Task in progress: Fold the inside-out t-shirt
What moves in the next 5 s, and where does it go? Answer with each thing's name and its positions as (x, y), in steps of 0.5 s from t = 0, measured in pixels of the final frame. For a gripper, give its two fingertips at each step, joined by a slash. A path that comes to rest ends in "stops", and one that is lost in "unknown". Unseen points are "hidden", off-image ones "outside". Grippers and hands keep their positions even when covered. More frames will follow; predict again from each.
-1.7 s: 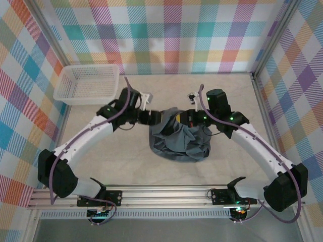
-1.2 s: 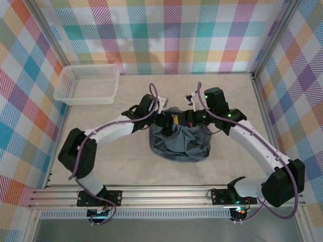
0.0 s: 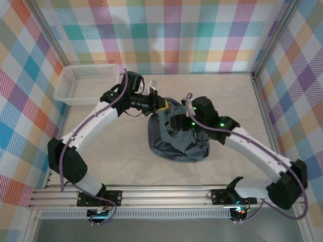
robot's left gripper: (167, 107)/(167, 107) (161, 104)/(161, 104) (143, 108)/(151, 107) (169, 118)/(175, 119) (173, 110)/(173, 110) (171, 104)/(171, 103) (168, 100)/(169, 100) (152, 104)/(159, 103) (162, 116)/(171, 116) (157, 106)/(157, 106) (162, 108)/(163, 108)
robot's right gripper: (171, 121)/(178, 120) (166, 121)/(166, 121) (177, 110)/(177, 110) (177, 110)/(177, 110) (178, 108)/(179, 109) (185, 118)/(191, 117) (172, 117)/(172, 117) (178, 113)/(178, 113) (175, 114)/(175, 114) (188, 112)/(189, 112) (174, 116)/(184, 114)

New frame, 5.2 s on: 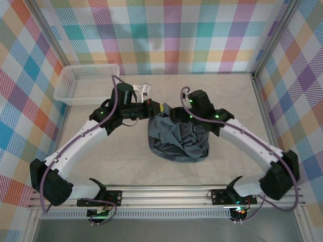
gray t-shirt: (178, 135) (175, 137) (173, 139) (171, 142) (176, 131) (182, 121) (186, 129) (188, 134) (188, 133) (187, 132) (185, 133)
robot's left gripper: (162, 108)/(163, 108) (147, 106)/(147, 106) (124, 103)/(132, 102) (149, 107)/(158, 106) (177, 122)/(185, 122) (183, 91)/(183, 91) (152, 145)/(157, 146) (162, 125)/(171, 127) (168, 128)/(168, 128) (172, 114)/(172, 114) (169, 111)/(170, 111)
robot's right gripper: (172, 113)/(184, 112) (188, 110)/(188, 110) (171, 117)/(171, 117) (179, 116)/(189, 116) (195, 125)/(206, 129) (208, 108)/(208, 108) (221, 142)/(224, 144) (192, 127)/(201, 129) (191, 134)/(191, 134) (192, 131)/(202, 131) (176, 123)/(178, 122)

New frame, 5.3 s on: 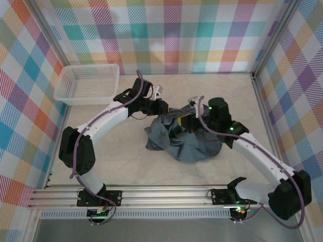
robot's left gripper: (165, 110)/(167, 110) (151, 118)/(160, 120) (166, 118)/(172, 120) (176, 119)/(176, 119) (178, 115)/(178, 115) (177, 116)/(178, 116) (161, 115)/(161, 115) (150, 120)/(158, 121) (168, 127)/(171, 127) (171, 117)/(171, 117) (172, 120)/(173, 120)
robot's right gripper: (178, 120)/(178, 119) (181, 120)/(181, 120) (180, 119)/(180, 119) (185, 112)/(187, 113) (191, 121)/(195, 122) (178, 123)/(181, 124) (181, 117)/(181, 117) (181, 111)/(181, 111) (180, 109)/(180, 109) (190, 104)/(192, 109) (192, 127)/(198, 128)

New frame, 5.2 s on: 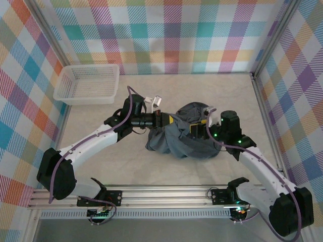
robot's left gripper: (172, 121)/(172, 121) (171, 121)/(171, 121) (158, 120)/(159, 120) (144, 120)/(149, 121) (160, 129)/(172, 131) (166, 119)/(166, 119) (166, 123)/(166, 123) (163, 121)/(163, 121) (151, 120)/(154, 120) (158, 130)/(167, 130) (159, 130)/(161, 130)
robot's right gripper: (190, 127)/(198, 124) (180, 129)/(185, 122) (178, 122)/(178, 122) (169, 118)/(169, 118) (169, 119)/(169, 119) (180, 116)/(180, 116) (179, 118)/(188, 120) (177, 129)/(177, 129) (179, 125)/(179, 125) (174, 125)/(174, 125) (186, 147)/(188, 147)

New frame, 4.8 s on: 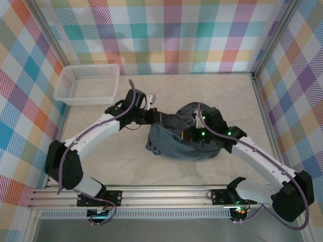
gray t-shirt: (185, 134) (185, 134) (185, 134) (187, 132) (189, 130) (191, 128) (194, 127) (187, 127) (176, 128) (166, 129) (164, 129)
robot's left gripper: (160, 119)/(160, 119) (155, 154)/(162, 155) (145, 138)/(153, 139) (143, 139)/(151, 140) (142, 139)/(151, 140) (149, 146)/(163, 148) (169, 139)/(182, 140) (164, 106)/(164, 106) (153, 58)/(153, 58) (141, 108)/(150, 109) (139, 126)/(148, 128)
robot's right gripper: (182, 136)/(182, 136) (188, 147)/(195, 147) (174, 149)/(180, 149) (169, 150)/(173, 151) (169, 149)/(169, 149) (203, 87)/(203, 87) (202, 90)/(202, 90) (216, 81)/(216, 81) (235, 71)/(236, 72) (220, 116)/(221, 116) (211, 118)/(212, 118)

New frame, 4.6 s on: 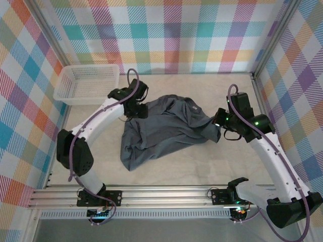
gray t-shirt: (164, 129) (164, 129) (163, 130) (167, 77) (185, 87) (192, 92) (191, 114) (188, 126) (188, 128) (187, 127) (182, 119)
robot's left gripper: (136, 114)/(144, 114) (140, 127)/(147, 129) (135, 120)/(135, 120) (86, 42)/(86, 42) (86, 43)/(86, 43) (54, 33)/(54, 33) (118, 64)/(118, 64) (122, 63)/(129, 59) (147, 120)/(147, 120) (147, 106)/(148, 106) (139, 92)/(142, 90)
robot's right gripper: (217, 117)/(217, 117) (211, 118)/(211, 118) (215, 116)/(215, 116) (262, 42)/(262, 43) (296, 26)/(296, 26) outside (246, 18)/(246, 18) (230, 37)/(241, 43) (217, 128)/(217, 128) (209, 120)/(209, 120) (206, 98)/(206, 98)

